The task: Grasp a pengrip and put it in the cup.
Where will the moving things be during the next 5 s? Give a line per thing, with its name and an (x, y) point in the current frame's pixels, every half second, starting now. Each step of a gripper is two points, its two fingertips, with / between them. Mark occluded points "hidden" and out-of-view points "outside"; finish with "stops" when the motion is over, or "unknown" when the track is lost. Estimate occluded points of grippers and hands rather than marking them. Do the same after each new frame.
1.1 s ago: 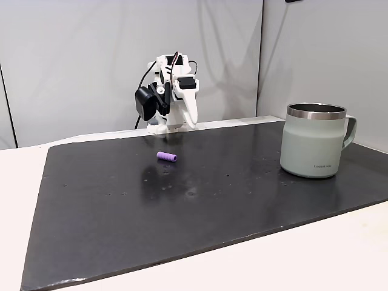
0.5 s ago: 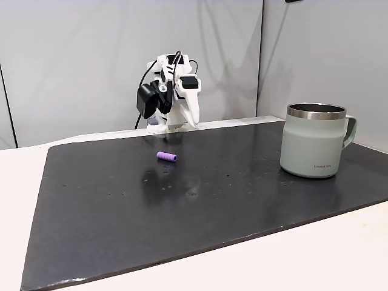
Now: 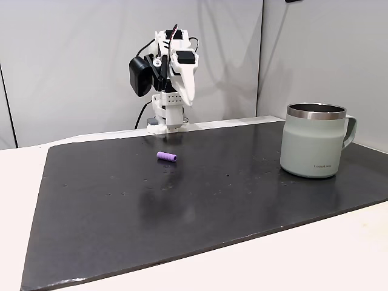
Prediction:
purple pen grip: (167, 156) (167, 156) (167, 156) (167, 156) (167, 156) (168, 156) (182, 132) (203, 94) (246, 78) (299, 79) (310, 90)
white robot gripper: (191, 102)/(190, 105) (182, 106)/(181, 108) (172, 124)/(173, 120) (167, 142)/(169, 134) (165, 157)/(168, 146) (166, 160)/(168, 152) (181, 135)/(181, 132) (203, 96)/(202, 94) (249, 78)/(243, 77) (304, 78)/(292, 80) (316, 89)/(304, 90)

